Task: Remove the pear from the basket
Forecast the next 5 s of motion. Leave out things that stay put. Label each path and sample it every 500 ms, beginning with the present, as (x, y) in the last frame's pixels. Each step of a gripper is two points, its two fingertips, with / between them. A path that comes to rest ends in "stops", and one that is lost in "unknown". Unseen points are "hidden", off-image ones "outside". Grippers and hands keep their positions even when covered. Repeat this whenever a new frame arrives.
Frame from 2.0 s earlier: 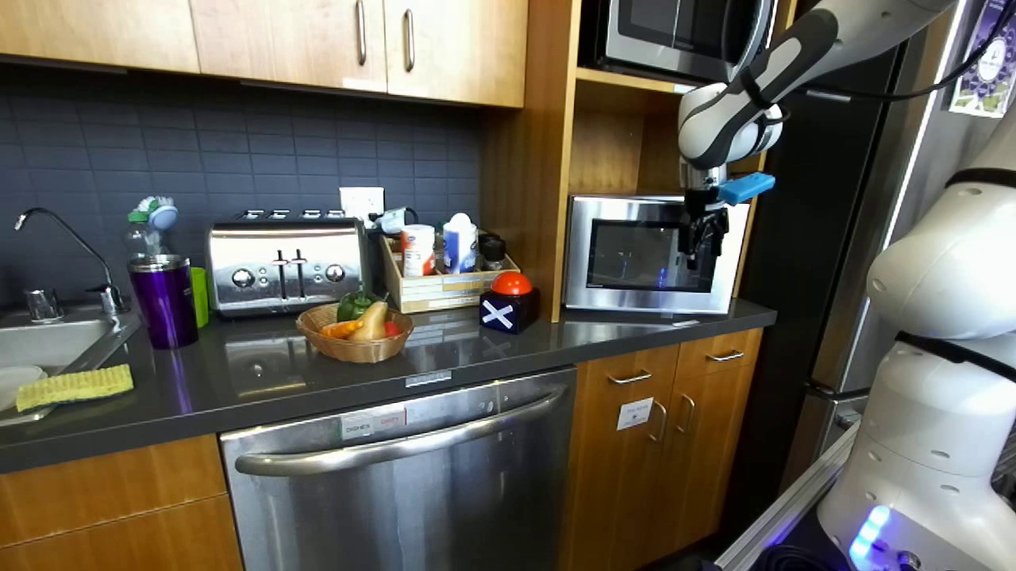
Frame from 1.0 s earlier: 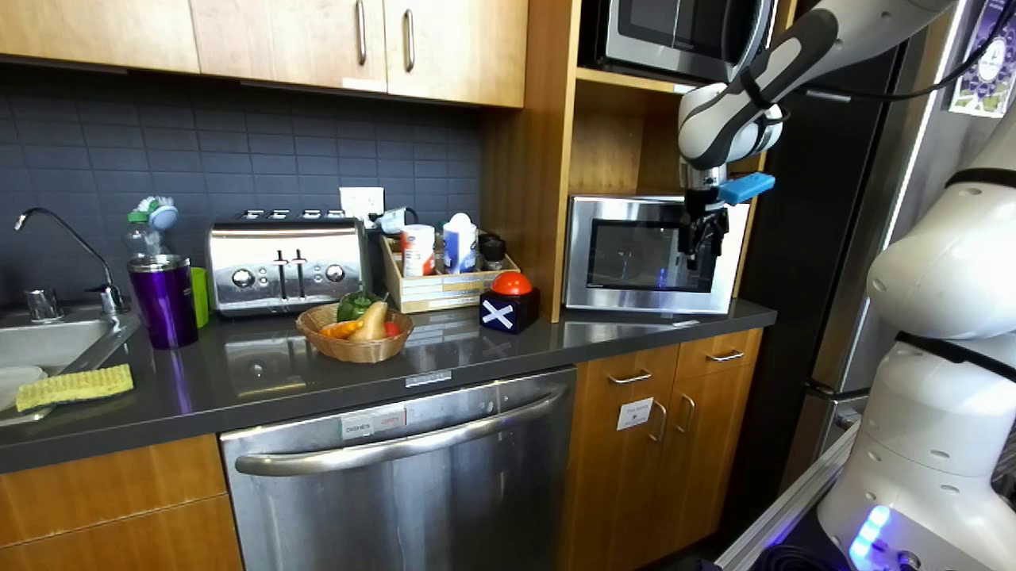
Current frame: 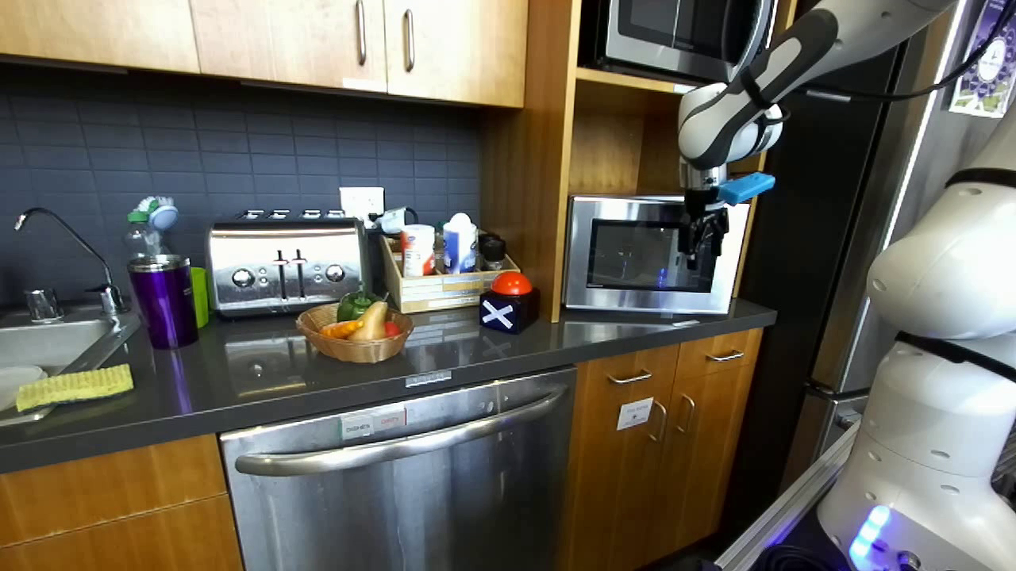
gripper: (716, 256)/(693, 269) (716, 257)/(693, 270) (713, 270)/(693, 284) (704, 273)/(686, 289) (693, 277)/(682, 297) (664, 274)/(658, 295) (636, 266)/(632, 286) (615, 260)/(613, 280) (605, 256)/(603, 276) (589, 251)/(585, 270) (556, 253)/(547, 268)

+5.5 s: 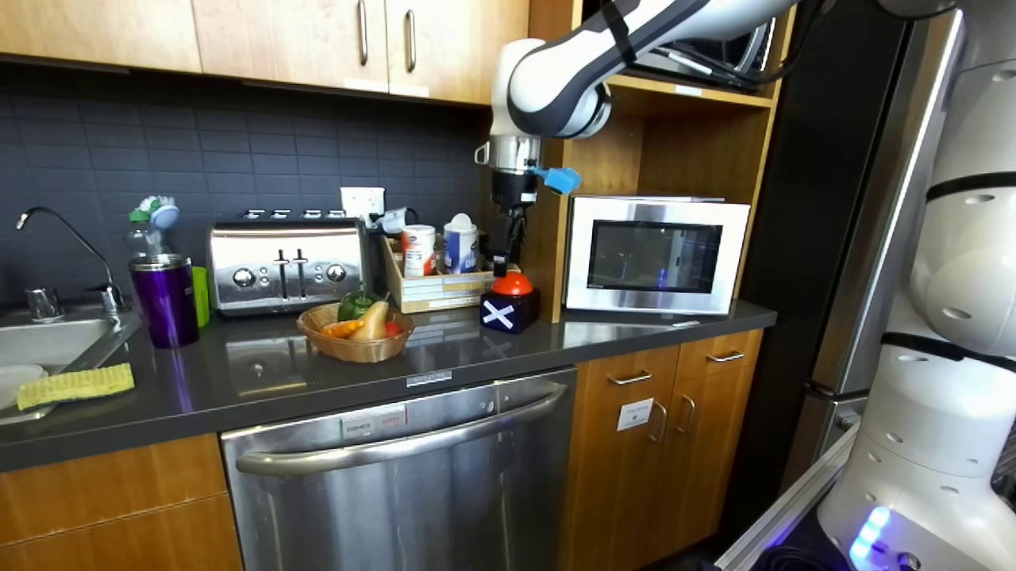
gripper: (514, 263)/(501, 275) (479, 271)/(464, 282) (451, 271)/(433, 280) (432, 279)/(412, 288) (408, 284)/(386, 291) (390, 290)/(368, 297) (383, 286)/(369, 291) (385, 288)/(378, 290) (383, 292)/(383, 292) (381, 292)/(381, 292) (367, 280)/(367, 280)

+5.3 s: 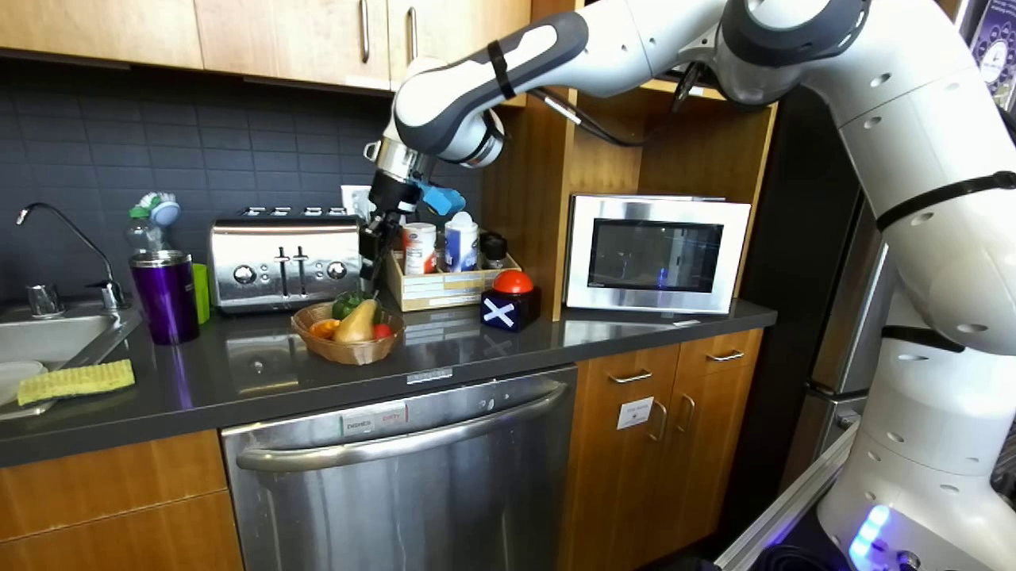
gripper: (369, 277)/(366, 278) (384, 274)/(372, 281) (400, 279)/(381, 287) (402, 291)/(382, 296) (391, 292)/(371, 296) (383, 298)/(364, 300) (376, 305)/(363, 308) (370, 303)/(366, 304) (369, 304)/(368, 304) (371, 299)/(360, 300) (368, 298)/(360, 299)

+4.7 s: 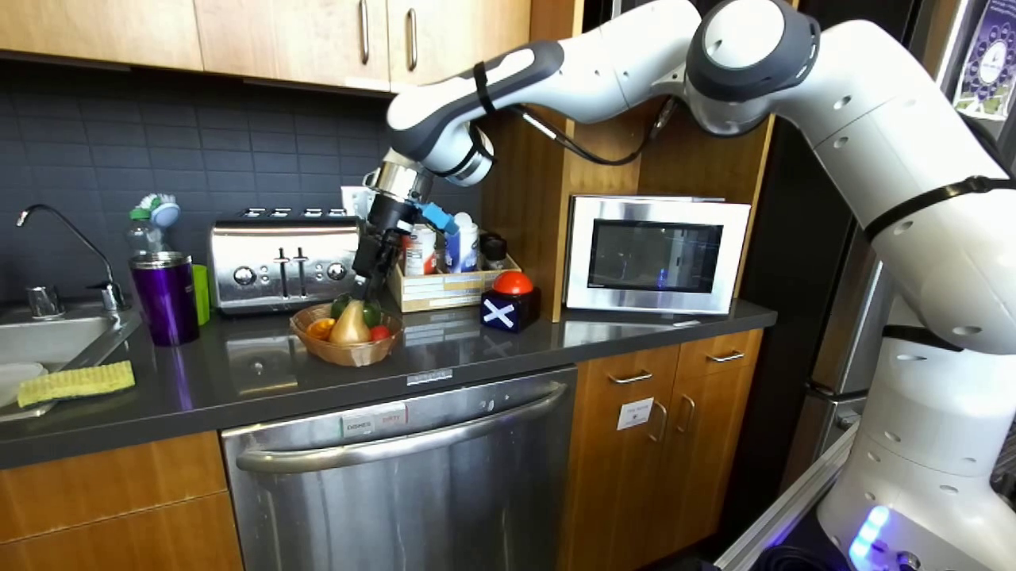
yellow pear: (349, 327) (349, 327) (349, 327) (347, 320) (344, 307) (350, 292) (367, 282) (387, 272) (411, 268) (435, 275) (444, 286)
gripper: (372, 295)/(358, 297) (365, 299)/(362, 299) (361, 297)/(360, 297) (357, 290)/(356, 290) (354, 274)/(353, 274) (362, 259)/(361, 259) (377, 249)/(376, 249) (396, 242)/(395, 242) (418, 241)/(417, 241) (440, 249)/(439, 249) (454, 264)/(453, 264)

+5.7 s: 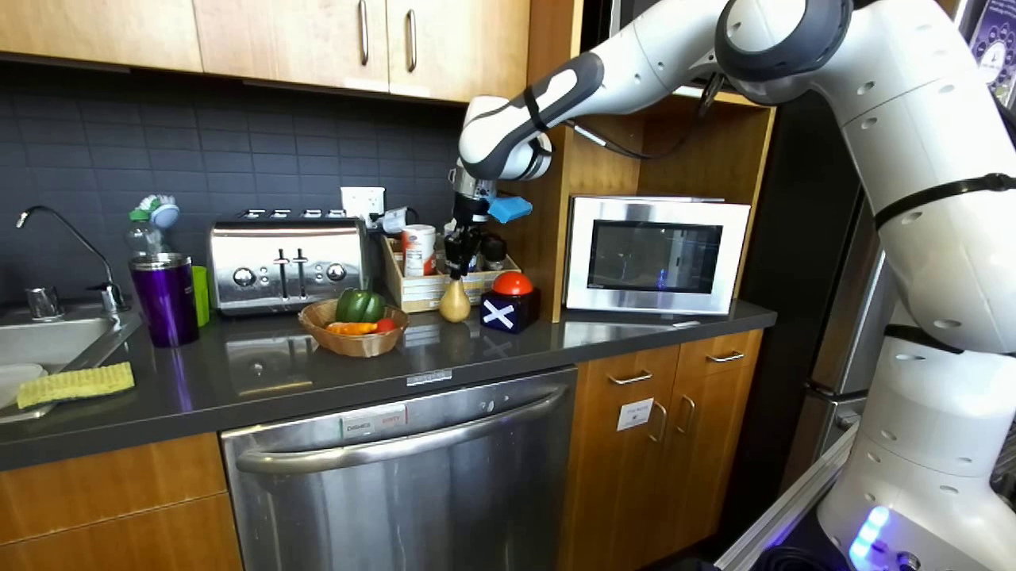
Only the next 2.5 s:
gripper: (462, 273)/(456, 276) (464, 259)/(449, 268) (469, 249)/(448, 260) (494, 263)/(470, 273) (535, 269)/(511, 280) (588, 282)/(564, 294)

